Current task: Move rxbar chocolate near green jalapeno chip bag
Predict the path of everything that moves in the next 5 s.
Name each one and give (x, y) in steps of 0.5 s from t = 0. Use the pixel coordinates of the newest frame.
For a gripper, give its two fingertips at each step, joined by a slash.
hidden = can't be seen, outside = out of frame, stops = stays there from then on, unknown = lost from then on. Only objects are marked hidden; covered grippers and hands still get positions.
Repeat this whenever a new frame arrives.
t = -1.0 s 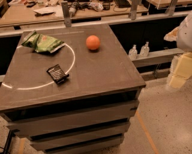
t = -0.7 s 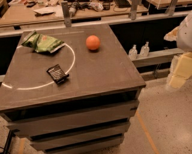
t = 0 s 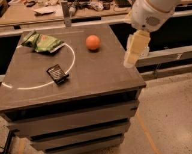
robot gripper with yellow fingers: (128, 66)/(127, 55) (105, 64)/(105, 54) (82, 62)/(83, 52) (65, 63)/(66, 53) (57, 72)/(60, 61) (50, 79)/(55, 67) (45, 82)/(51, 68) (44, 86)/(53, 69) (45, 87)/(55, 70) (51, 81)/(55, 73) (55, 77)/(57, 73)

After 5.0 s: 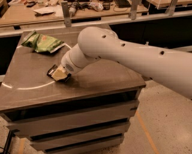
black rxbar chocolate wrapper: (59, 73) (58, 74) (59, 72) (61, 62) (62, 55) (58, 51) (53, 45) (48, 42) (43, 39) (43, 41) (43, 45)
robot gripper with yellow fingers: (55, 77)/(57, 73) (54, 78)/(56, 73) (54, 76)/(56, 72) (56, 67)/(59, 62) (57, 59)/(59, 55) (54, 55)/(55, 50) (49, 49)/(50, 45) (43, 45)/(46, 42) (39, 43)/(41, 39) (36, 42)/(38, 39) (35, 45)/(39, 39)

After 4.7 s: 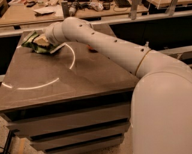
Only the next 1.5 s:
black rxbar chocolate wrapper: (43, 41) (43, 47) (42, 52) (42, 56)
robot gripper with yellow fingers: (35, 42)/(37, 38) (36, 46)/(40, 40) (37, 51)/(42, 41) (38, 55)/(44, 42)

